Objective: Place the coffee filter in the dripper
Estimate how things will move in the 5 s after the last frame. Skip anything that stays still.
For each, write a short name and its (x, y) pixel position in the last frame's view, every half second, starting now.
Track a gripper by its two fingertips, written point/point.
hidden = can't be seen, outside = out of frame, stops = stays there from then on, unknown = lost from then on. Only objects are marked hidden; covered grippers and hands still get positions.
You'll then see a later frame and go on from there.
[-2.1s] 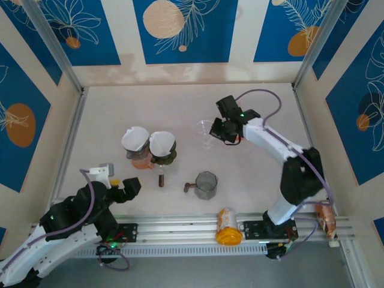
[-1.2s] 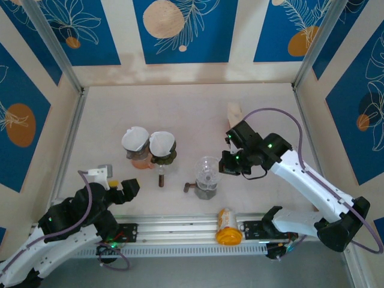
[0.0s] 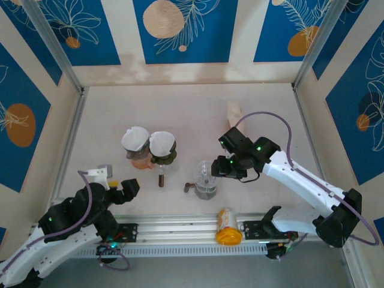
white paper coffee filter: hidden hidden hidden hidden hidden hidden (233, 124) (230, 140) (217, 165) (210, 173) (208, 170)
robot's left gripper: (118, 182)/(137, 179) (119, 182)/(138, 180) (125, 180)/(144, 178) (125, 180)/(144, 177) (125, 180)/(144, 178) (125, 180)/(144, 178) (125, 180)/(144, 178) (125, 180)/(143, 178) (125, 180)/(144, 178) (126, 180)/(144, 178) (129, 179)/(147, 178)
robot's right gripper: (215, 173)/(225, 174) (222, 147)/(233, 149) (231, 115)/(238, 116) (234, 119)/(240, 119) (234, 117)/(239, 117) (236, 118)/(237, 118) (240, 116)/(240, 116) (238, 135)/(239, 135) (222, 160)/(222, 160) (218, 166)/(218, 166) (217, 163)/(217, 163)

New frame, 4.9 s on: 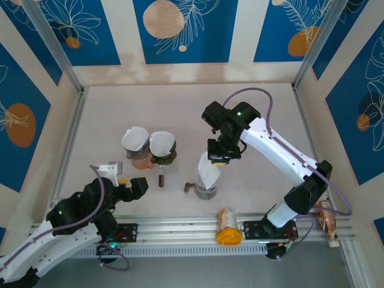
robot's left gripper: (128, 179)/(146, 178) (139, 177)/(156, 178) (161, 170)/(175, 173) (179, 174)/(195, 179) (180, 171)/(196, 176) (181, 168)/(197, 173) (180, 170)/(196, 174) stops
robot's right gripper: (217, 163)/(217, 163) (213, 162)/(214, 162) (209, 163)/(221, 161) (212, 166)/(224, 163) (217, 168)/(227, 166) (218, 170)/(227, 169) (210, 167)/(228, 164) (209, 170)/(227, 166) (210, 173)/(227, 169) stops

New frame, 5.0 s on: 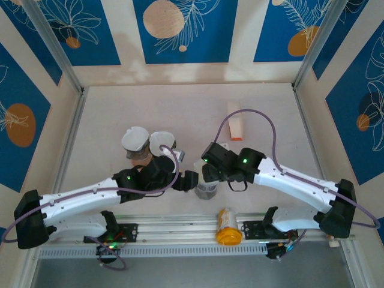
orange server with grey dripper: (138, 148) (138, 148) (138, 148) (138, 148) (138, 148) (138, 148) (138, 148) (140, 147) (146, 144) (151, 141) (154, 140)
glass server with green dripper: (163, 154) (163, 154) (163, 154) (163, 154) (163, 154) (163, 154) (163, 154) (164, 154) (167, 155) (169, 156) (171, 156)
robot's left gripper: (181, 172)/(197, 176) (178, 172)/(195, 176) (177, 172)/(194, 175) (163, 160)/(180, 163) (108, 143)/(120, 138) (113, 164)/(113, 163) (125, 167)/(125, 167) (128, 162)/(128, 162) (131, 159)/(131, 159) (139, 154)/(139, 154) (146, 149)/(146, 149)
robot's right gripper: (209, 173)/(226, 169) (210, 178)/(227, 174) (211, 171)/(230, 168) (217, 165)/(235, 163) (214, 164)/(232, 161) (219, 163)/(237, 161) (220, 162)/(238, 160) stops

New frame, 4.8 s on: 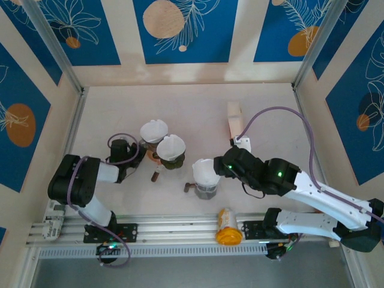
robot's left gripper: (146, 149)/(146, 149) (134, 147)/(134, 147) (95, 146)/(109, 130) (93, 143)/(115, 136) (103, 143)/(124, 140) (108, 141)/(129, 140) (109, 138)/(130, 137) stops
robot's right gripper: (219, 160)/(237, 159) (218, 160)/(236, 159) (222, 154)/(247, 155) (225, 152)/(249, 154) (231, 150)/(255, 154) (245, 139)/(269, 148) (247, 141)/(270, 147) (256, 133)/(279, 137) (254, 134)/(275, 137) (246, 135)/(266, 136) (247, 133)/(267, 135)

